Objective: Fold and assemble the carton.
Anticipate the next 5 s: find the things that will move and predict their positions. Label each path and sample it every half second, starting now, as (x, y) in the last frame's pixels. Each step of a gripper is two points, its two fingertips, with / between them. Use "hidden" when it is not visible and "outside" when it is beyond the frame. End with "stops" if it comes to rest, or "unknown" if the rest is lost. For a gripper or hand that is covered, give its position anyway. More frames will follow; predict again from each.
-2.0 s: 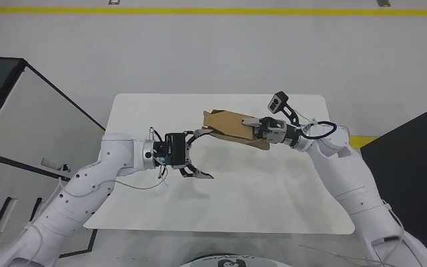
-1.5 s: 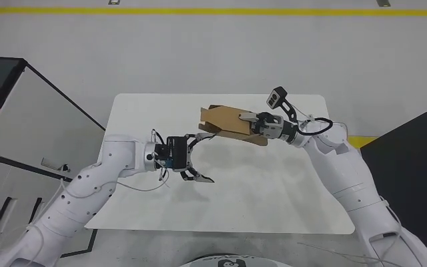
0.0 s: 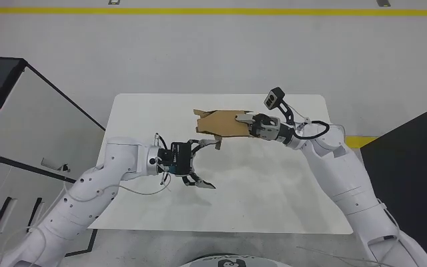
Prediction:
brown cardboard carton: (228, 125) (230, 127) (232, 131) (232, 135) (233, 137) (233, 140) (234, 143) (232, 147) (231, 150) (232, 148) (233, 145)
robot's left gripper: (217, 137)/(215, 190) (218, 137)/(216, 190) (210, 128)/(210, 180) (217, 132)/(215, 184) (219, 128)/(217, 180) (210, 121)/(212, 173) (211, 122)/(212, 173) (213, 125)/(212, 177) (213, 127)/(212, 178) (215, 125)/(214, 177) (210, 122)/(212, 173)
robot's right gripper: (234, 120)/(234, 120) (235, 120)/(235, 120) (244, 124)/(244, 124) (233, 132)/(233, 132) (237, 129)/(237, 130) (242, 129)/(241, 130) (240, 141)/(240, 141) (238, 145)/(238, 145) (238, 145)/(238, 145) (238, 144)/(238, 144) (241, 139)/(241, 139)

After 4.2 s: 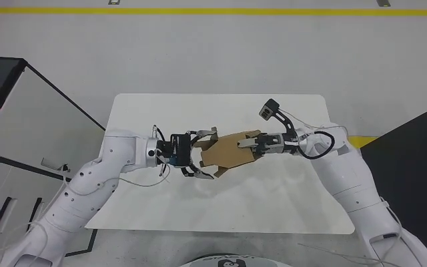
brown cardboard carton: (231, 150) (232, 147) (234, 146) (236, 148) (234, 146) (240, 137) (245, 129) (242, 129) (240, 133) (239, 137) (237, 148)
robot's left gripper: (215, 128)/(213, 180) (212, 123)/(213, 175) (210, 121)/(211, 173) (212, 126)/(214, 165) (209, 118)/(211, 167) (200, 112)/(207, 154) (205, 126)/(205, 127) (208, 126)/(208, 126) (213, 125)/(213, 126) (214, 129)/(214, 130) (214, 130)/(214, 130)
robot's right gripper: (237, 146)/(236, 146) (240, 142)/(239, 142) (241, 139)/(241, 139) (241, 139)/(241, 139) (239, 136)/(239, 136) (249, 126)/(248, 126) (252, 120)/(252, 120) (250, 119)/(249, 119) (245, 129)/(245, 129) (246, 129)/(246, 129) (243, 139)/(243, 139)

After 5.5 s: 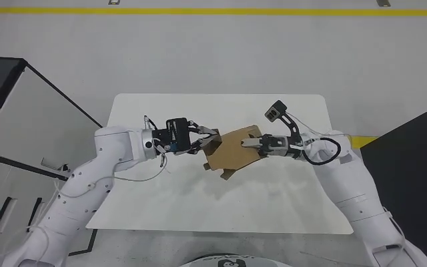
brown cardboard carton: (234, 150) (236, 146) (241, 128) (240, 123) (239, 121) (239, 123) (251, 124) (249, 129) (245, 135) (246, 133) (251, 127)
robot's left gripper: (218, 133)/(218, 134) (217, 129)/(217, 130) (216, 130)/(216, 130) (224, 135)/(224, 135) (232, 142)/(232, 142) (239, 144)/(239, 144) (211, 122)/(211, 123) (222, 131)/(222, 132) (228, 135)/(228, 135) (230, 137)/(230, 138) (222, 130)/(222, 131)
robot's right gripper: (240, 145)/(240, 145) (242, 138)/(242, 138) (249, 118)/(248, 119) (245, 116)/(245, 116) (244, 113)/(244, 113) (243, 115)/(243, 116) (260, 114)/(260, 115) (253, 122)/(252, 123) (246, 124)/(246, 125) (243, 127)/(243, 128) (255, 119)/(254, 119)

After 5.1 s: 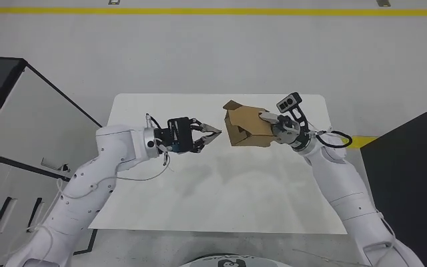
brown cardboard carton: (252, 126) (250, 117) (241, 125) (239, 132) (240, 134) (240, 136) (239, 136) (239, 138) (239, 141) (241, 145) (243, 149)
robot's left gripper: (222, 131)/(222, 131) (227, 138)/(227, 139) (231, 139)/(231, 140) (233, 144)/(233, 145) (230, 144)/(230, 145) (231, 146)/(231, 146) (233, 149)/(233, 149) (228, 141)/(228, 142) (226, 138)/(226, 139) (215, 124)/(216, 125) (213, 124)/(213, 125)
robot's right gripper: (256, 117)/(256, 117) (255, 109)/(254, 109) (247, 117)/(246, 118) (244, 123)/(244, 124) (244, 125)/(244, 125) (245, 127)/(244, 127) (244, 127)/(243, 128) (247, 126)/(247, 126) (239, 133)/(239, 133) (250, 129)/(250, 130) (247, 137)/(246, 137)

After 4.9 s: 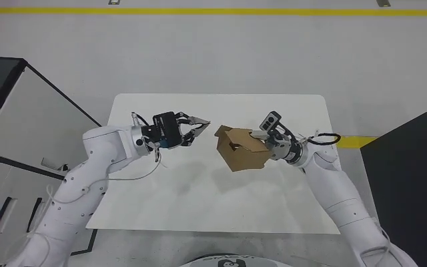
brown cardboard carton: (244, 149) (241, 148) (241, 147) (240, 145) (240, 144) (239, 144) (239, 144) (240, 146) (242, 145) (242, 142) (241, 141)
robot's left gripper: (210, 122)/(210, 122) (223, 133)/(223, 134) (226, 136)/(226, 137) (223, 133)/(224, 133) (225, 134)/(225, 134) (226, 134)/(226, 134) (222, 132)/(222, 133) (228, 140)/(228, 140) (225, 135)/(225, 135) (230, 143)/(230, 143) (233, 144)/(233, 144)
robot's right gripper: (247, 137)/(247, 137) (244, 136)/(244, 136) (241, 134)/(240, 135) (242, 132)/(242, 132) (241, 131)/(240, 132) (239, 131)/(239, 132) (240, 131)/(240, 131) (238, 132)/(238, 133) (240, 132)/(240, 133) (240, 128)/(240, 129) (239, 127)/(238, 128)

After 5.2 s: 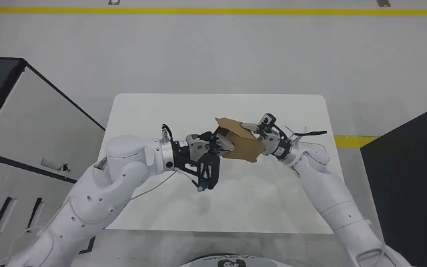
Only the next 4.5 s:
robot's left gripper: (234, 144)/(234, 144) (233, 141)/(233, 141) (221, 128)/(221, 129) (227, 134)/(227, 135) (232, 137)/(232, 138) (233, 142)/(233, 142) (231, 142)/(231, 143) (230, 141)/(230, 141) (227, 135)/(227, 136) (210, 118)/(211, 119)

